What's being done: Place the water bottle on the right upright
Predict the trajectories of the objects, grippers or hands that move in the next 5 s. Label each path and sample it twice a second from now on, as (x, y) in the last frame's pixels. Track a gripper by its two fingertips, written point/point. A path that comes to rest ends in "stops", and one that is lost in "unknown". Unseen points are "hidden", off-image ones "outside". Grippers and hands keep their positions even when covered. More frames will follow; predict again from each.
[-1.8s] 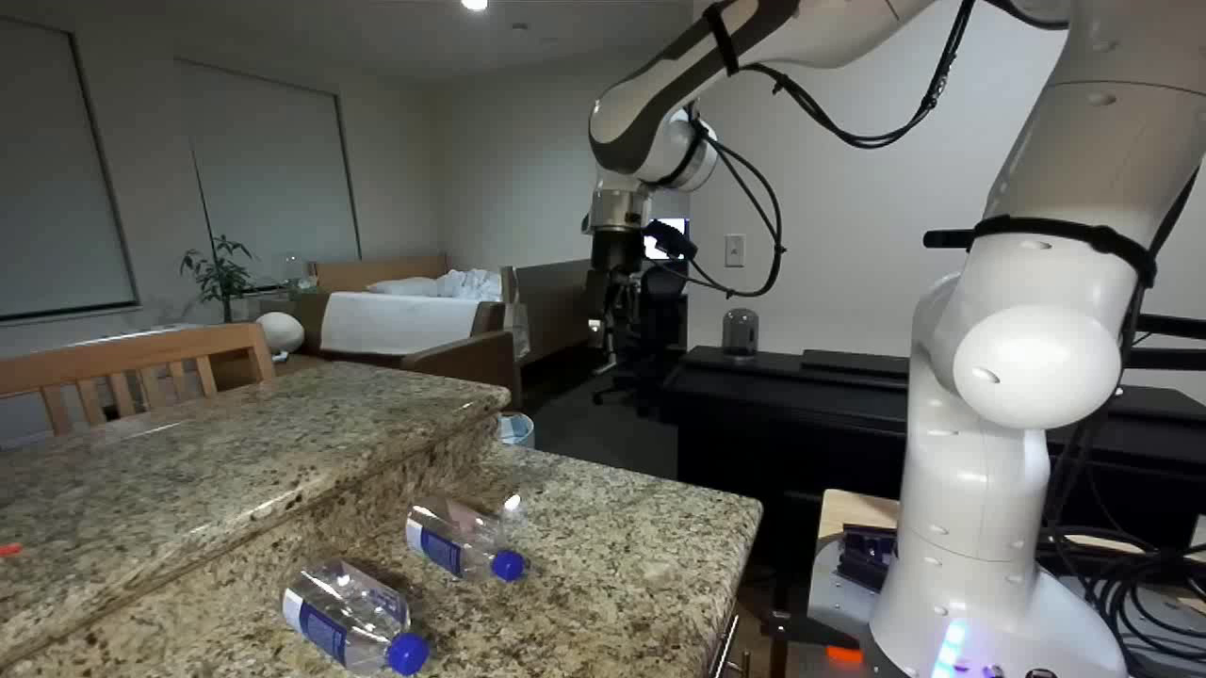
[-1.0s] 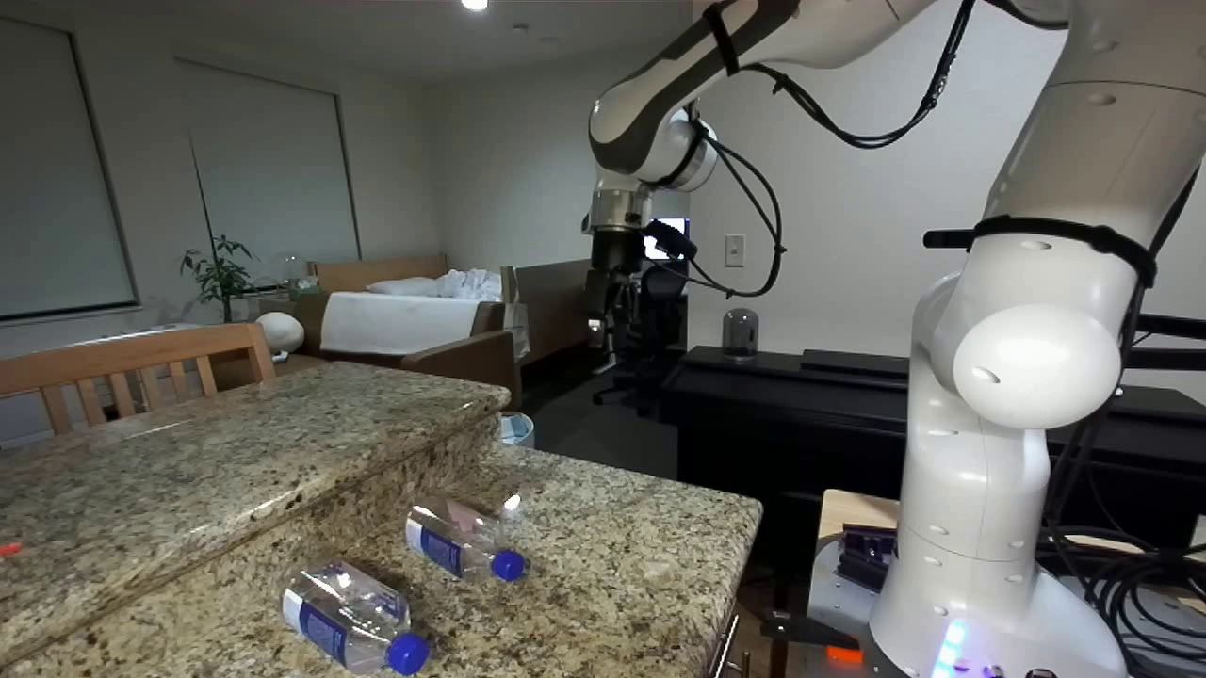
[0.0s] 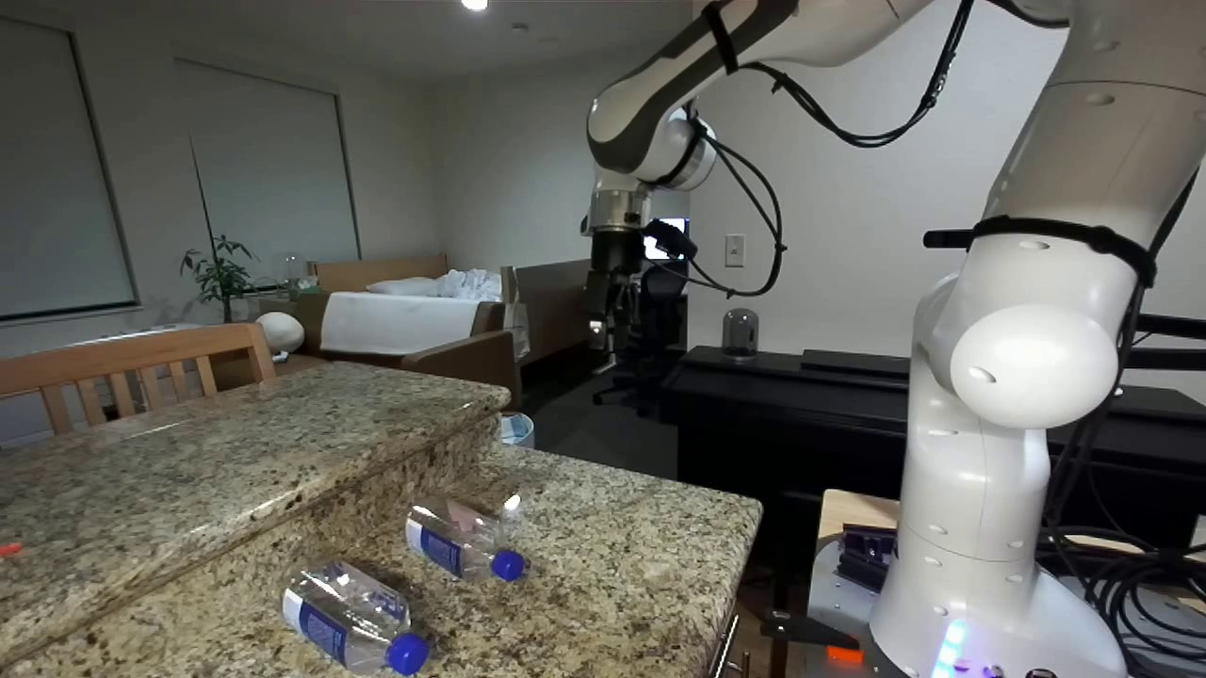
gripper: (621, 351)/(600, 352) (629, 354)/(611, 353) (629, 354)/(611, 353) (627, 358)/(608, 358) (610, 402)/(593, 412) (581, 463)/(559, 477) (577, 467)/(555, 482) (591, 496)/(569, 516) (561, 557)/(528, 591) (540, 557)/(501, 601) (525, 572)/(481, 620)

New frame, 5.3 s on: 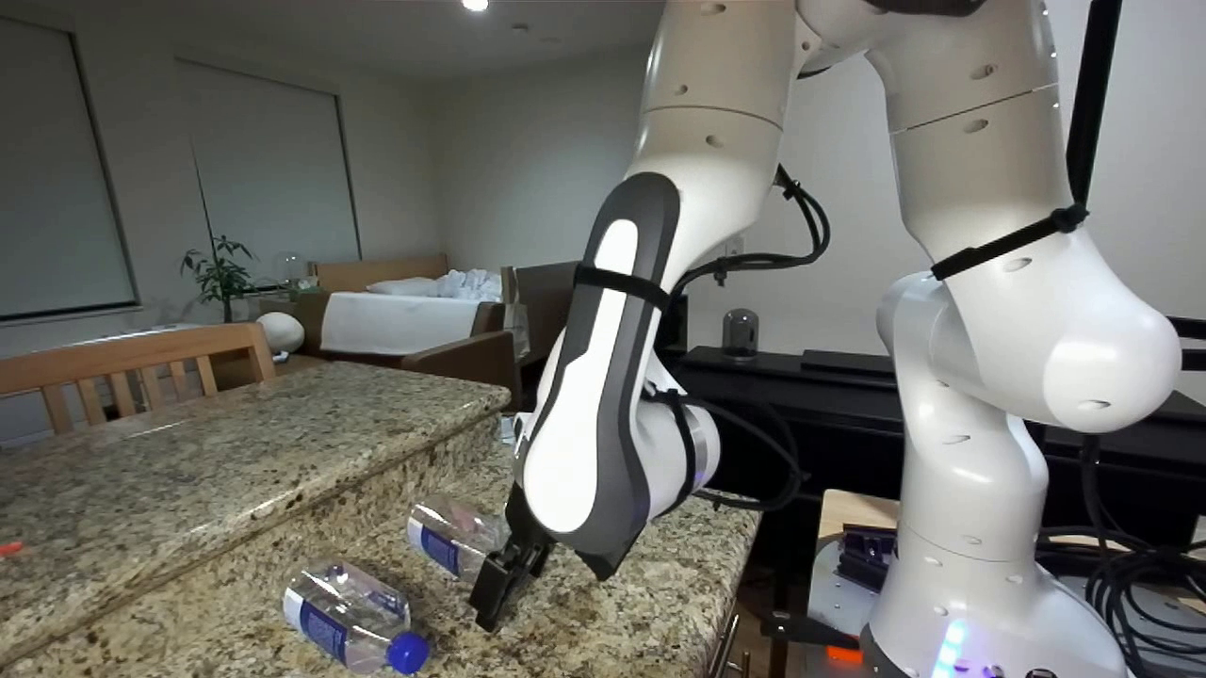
clear water bottle with blue cap: (462, 539) (462, 539) (462, 539) (469, 538) (477, 537) (458, 534) (439, 532) (423, 531) (436, 552) (449, 555) (456, 553)
gripper: (529, 576)/(485, 625) (520, 557)/(474, 602) (510, 563)/(478, 593) (515, 569)/(506, 577) (523, 581)/(519, 585) (524, 573)/(521, 577) (492, 510)/(489, 514) (487, 481)/(483, 484) (449, 500)/(445, 502) (443, 508)/(427, 517) (505, 504)/(468, 525)

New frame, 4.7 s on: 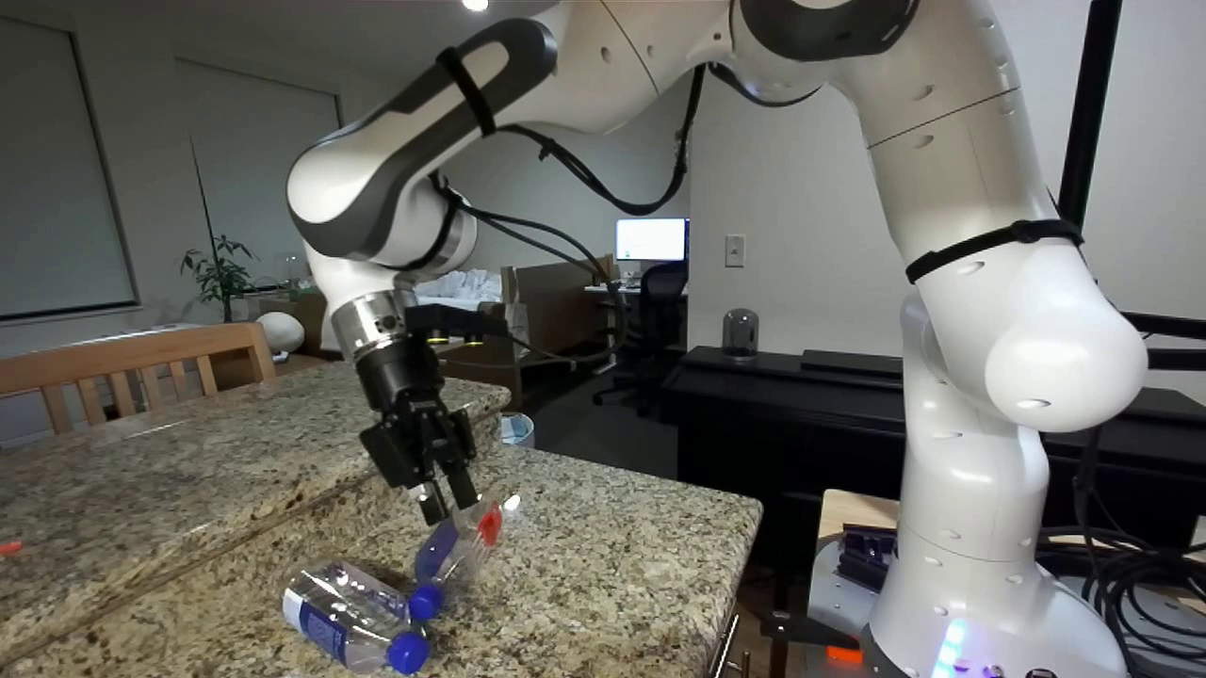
clear water bottle with blue cap: (454, 554) (458, 552) (458, 552) (458, 552) (458, 552) (458, 552) (453, 553) (407, 555) (387, 554) stops
gripper: (469, 506)/(442, 521) (527, 502)/(489, 525) (544, 506)/(514, 535) (580, 538)/(557, 572) (589, 525)/(573, 544) (584, 524)/(578, 530) (518, 556)/(517, 557) (461, 560)/(459, 562) (409, 514)/(408, 515) (454, 508)/(437, 523) (491, 542)/(456, 578)

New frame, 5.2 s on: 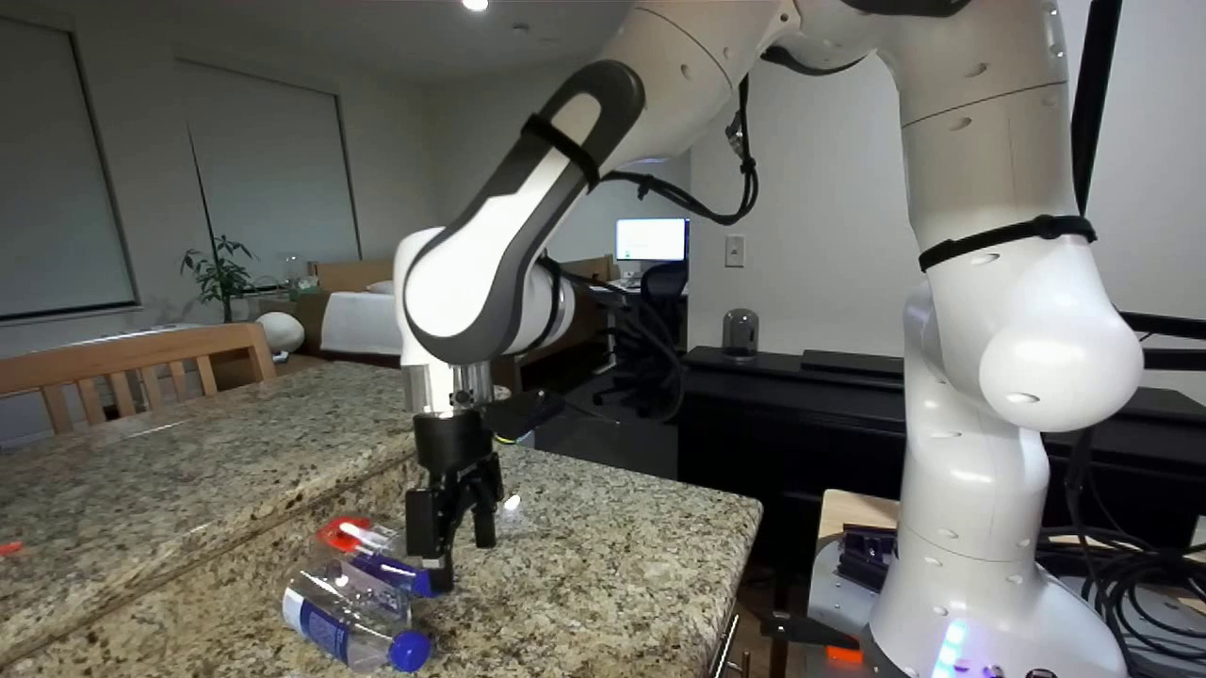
clear water bottle with blue cap: (377, 557) (377, 557) (377, 557) (379, 556) (383, 554) (387, 551) (392, 547) (397, 542) stops
clear water bottle with blue cap: (350, 618) (350, 618) (350, 618) (352, 616) (356, 613) (359, 609) (366, 604) (372, 599) (372, 597) (364, 599) (349, 601)
gripper: (485, 549)/(445, 589) (458, 556)/(415, 601) (480, 548)/(435, 593) (467, 550)/(417, 595) (456, 546)/(405, 591) (464, 551)/(415, 596) (467, 577)/(439, 604) (448, 587)/(444, 590) (448, 586)/(433, 599) (454, 570)/(414, 604) (446, 557)/(396, 595)

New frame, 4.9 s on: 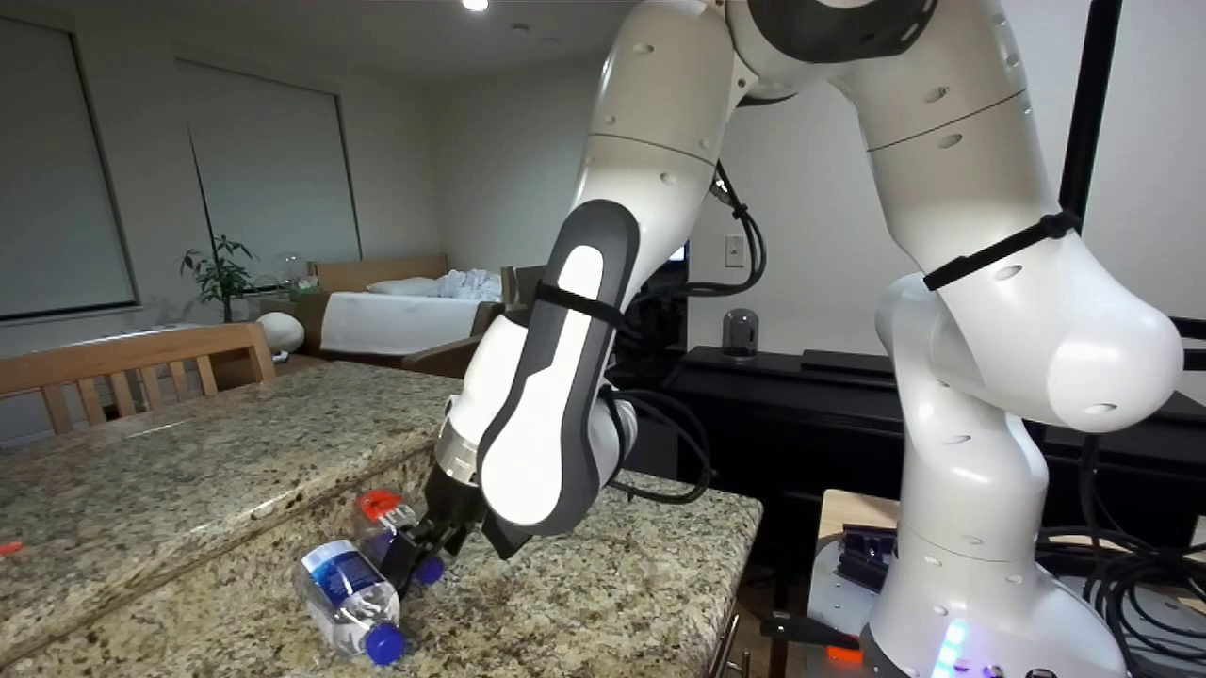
clear water bottle with blue cap: (394, 537) (394, 535) (393, 535) (390, 535) (385, 530) (379, 522) (375, 513) (372, 503) (371, 497) stops
gripper: (447, 554)/(395, 594) (437, 574)/(408, 597) (432, 586)/(429, 589) (435, 580)/(431, 584) (437, 567)/(433, 571) (428, 550)/(424, 554) (400, 515)/(395, 518) (392, 489)/(387, 492) (390, 475)/(385, 478) (388, 465)/(383, 467) (385, 456)/(380, 458)

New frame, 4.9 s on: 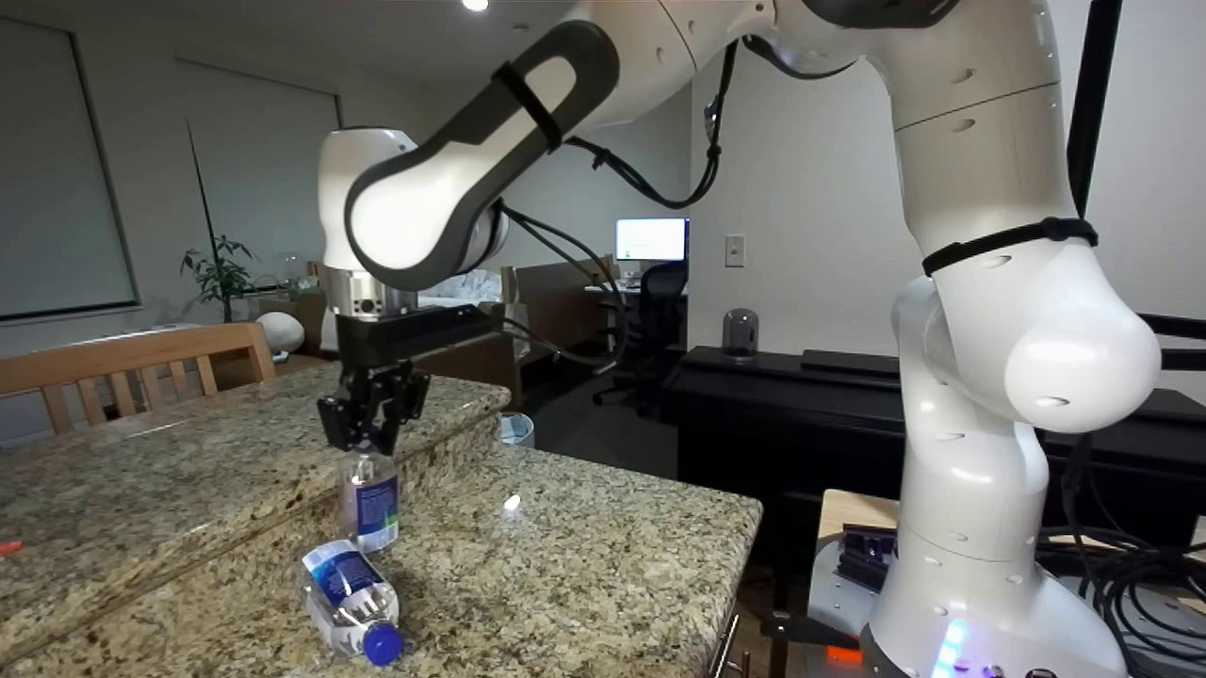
gripper: (385, 457)/(380, 459) (388, 451)/(383, 454) (394, 444)/(390, 446) (393, 436)/(389, 438) (397, 431)/(393, 432) (423, 418)/(418, 420) (497, 404)/(464, 408) (516, 435)/(465, 441) (465, 485)/(433, 495) (410, 488)/(404, 492) (381, 475)/(377, 479)

